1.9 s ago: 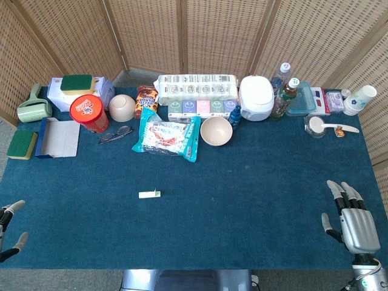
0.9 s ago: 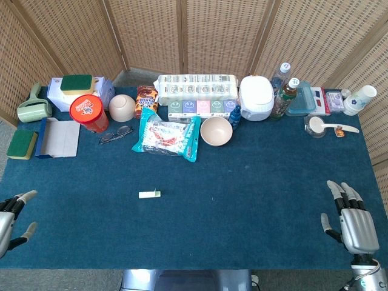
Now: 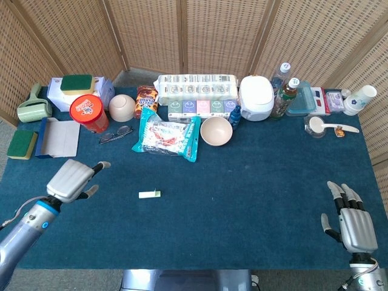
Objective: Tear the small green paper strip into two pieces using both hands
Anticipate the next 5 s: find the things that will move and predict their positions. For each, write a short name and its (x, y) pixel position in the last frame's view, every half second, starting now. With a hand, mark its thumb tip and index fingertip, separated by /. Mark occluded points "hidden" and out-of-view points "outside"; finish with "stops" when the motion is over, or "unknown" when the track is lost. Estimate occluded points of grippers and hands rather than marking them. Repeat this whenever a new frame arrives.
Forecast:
left robot hand: (97, 187)/(109, 165) (110, 182)/(118, 168) (118, 190)/(124, 177) (125, 198)/(132, 184) (133, 201)/(138, 189) (136, 199)/(141, 188) (139, 198)/(143, 188) (141, 199)/(145, 189) stops
right robot hand: (324, 215)/(329, 182) (323, 214)/(328, 182) (323, 215)/(328, 183) (326, 215)/(331, 184) (330, 218)/(336, 186) (338, 221)/(345, 189) (340, 222)/(347, 190) (341, 223)/(349, 191) (342, 224)/(350, 192) (344, 225)/(353, 193) (346, 226)/(355, 195)

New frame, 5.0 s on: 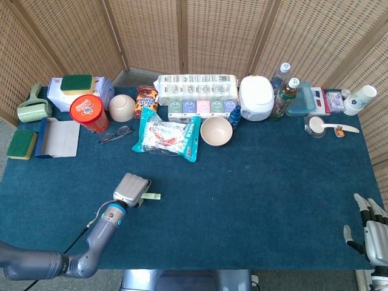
light green paper strip pad: (150, 196) (152, 192) (132, 179) (122, 188) (134, 187) (147, 181) (161, 178) (171, 179) (179, 183) (182, 184) (184, 182)
thin light green paper slip: (155, 196) (158, 194) (139, 182) (133, 198) (144, 198) (157, 192) (170, 189) (181, 190) (190, 194) stops
left robot hand: (142, 199)/(145, 192) (144, 195)/(147, 187) (122, 183)/(125, 175) (112, 190)/(114, 184) (124, 189)/(127, 182) (138, 182)/(140, 176) (151, 179)/(153, 174) (161, 180)/(164, 175) (170, 184)/(173, 179) (173, 184)/(175, 179) (175, 183)/(177, 178)
right robot hand: (346, 226)/(355, 195) (346, 226)/(355, 194) (330, 216)/(337, 183) (292, 209)/(292, 177) (272, 206)/(270, 176) (263, 202)/(264, 169) (247, 194)/(242, 169) (233, 198)/(228, 180) (219, 197)/(215, 186) (208, 197)/(202, 185) (199, 202)/(193, 190)

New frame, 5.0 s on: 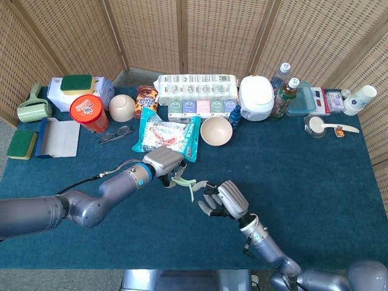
light green paper strip pad: (184, 182) (182, 184) (182, 184) (182, 184) (181, 185) (182, 185) (183, 186) (180, 185) (170, 181) (158, 176) (156, 181)
thin light green paper slip: (192, 193) (190, 194) (193, 195) (194, 195) (193, 196) (192, 195) (192, 195) (192, 193) (200, 195) (213, 193) (217, 195)
left robot hand: (175, 183)/(177, 178) (174, 184)/(175, 179) (174, 184)/(176, 180) (173, 185)/(175, 180) (173, 186)/(175, 181) (174, 186)/(176, 181) (175, 186)/(176, 181) (172, 185)/(173, 180) (161, 183)/(164, 178) (149, 178)/(152, 173) (148, 177)/(156, 166)
right robot hand: (199, 202)/(193, 190) (197, 202)/(190, 188) (196, 202)/(189, 189) (196, 202)/(190, 191) (195, 202)/(190, 193) (193, 201)/(191, 198) (193, 199)/(192, 197) (195, 199)/(195, 196) (200, 198)/(200, 195) (210, 197)/(203, 179) (216, 194)/(212, 165)

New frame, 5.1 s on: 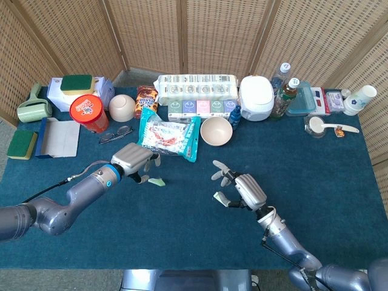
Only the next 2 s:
light green paper strip pad: (156, 182) (164, 186) (167, 187) stops
left robot hand: (148, 177)/(158, 165) (120, 179)/(130, 158) (72, 190)/(78, 163) (16, 216)/(13, 188) (7, 222)/(2, 196)
right robot hand: (217, 194)/(214, 162) (235, 188)/(231, 157) (259, 184)/(255, 154) (305, 190)/(306, 160) (325, 200)/(329, 169)

